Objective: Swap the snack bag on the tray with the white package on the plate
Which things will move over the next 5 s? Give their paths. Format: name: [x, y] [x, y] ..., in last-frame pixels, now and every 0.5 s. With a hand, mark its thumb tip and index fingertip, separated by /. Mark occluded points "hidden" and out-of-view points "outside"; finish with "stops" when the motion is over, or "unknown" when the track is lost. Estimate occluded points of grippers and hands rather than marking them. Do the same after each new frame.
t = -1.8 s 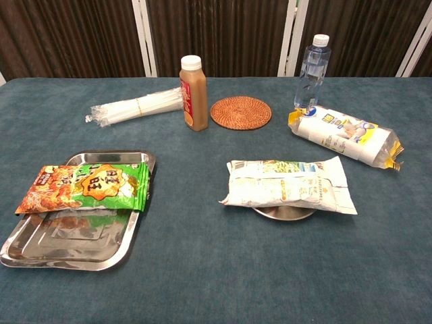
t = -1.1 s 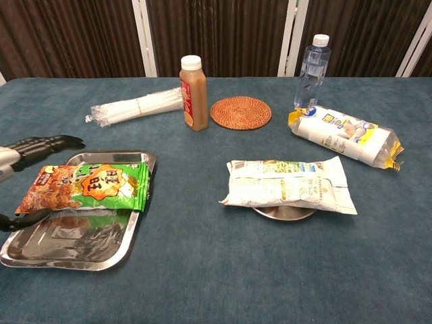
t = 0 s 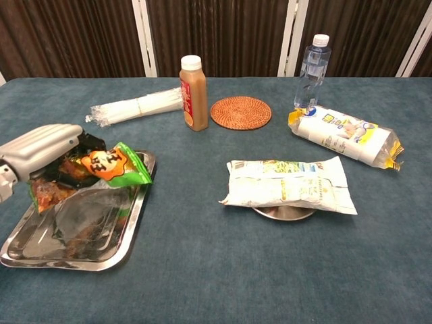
green and orange snack bag: [88, 174] [155, 131] [196, 135] [202, 140] stops
white snack package: [289, 185] [289, 185] [289, 185] [289, 185] [289, 185] [289, 185] [285, 182] [266, 179] [212, 209] [205, 213] [206, 212]
left robot hand: [80, 185]/[105, 148] [159, 136]/[169, 107] [201, 136]/[219, 94] [197, 138]/[220, 91] outside outside outside outside outside outside outside
right robot hand: outside outside outside outside outside [327, 213]/[300, 146] [278, 198]/[264, 153] [256, 182]/[250, 143] [218, 237]/[190, 166] [268, 188]/[237, 112] [233, 160]/[212, 97]

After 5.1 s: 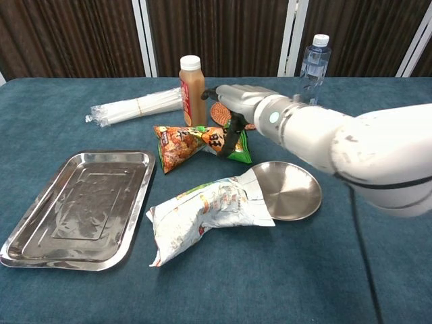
green and orange snack bag: [202, 142] [202, 149] [206, 119] [290, 141] [295, 161] [295, 173] stops
white snack package: [206, 212] [206, 212] [206, 212] [206, 212] [205, 212] [205, 212] [205, 212] [205, 212] [205, 212] [193, 223] [162, 179]
rectangular metal tray: [84, 209] [84, 209] [84, 208] [84, 208] [84, 208] [84, 208] [84, 208] [84, 208] [84, 208] [83, 208] [65, 219]
left robot hand: outside outside outside outside outside outside [57, 232]/[105, 146] [145, 229]/[179, 152] [215, 232]/[235, 167] [208, 227]/[217, 195] [182, 178]/[185, 145]
right robot hand: [221, 157]/[202, 97] [201, 158]/[194, 127] [196, 124]/[200, 95] [277, 146]/[280, 115] [282, 179]/[271, 127] [332, 172]/[313, 92] outside outside outside outside outside

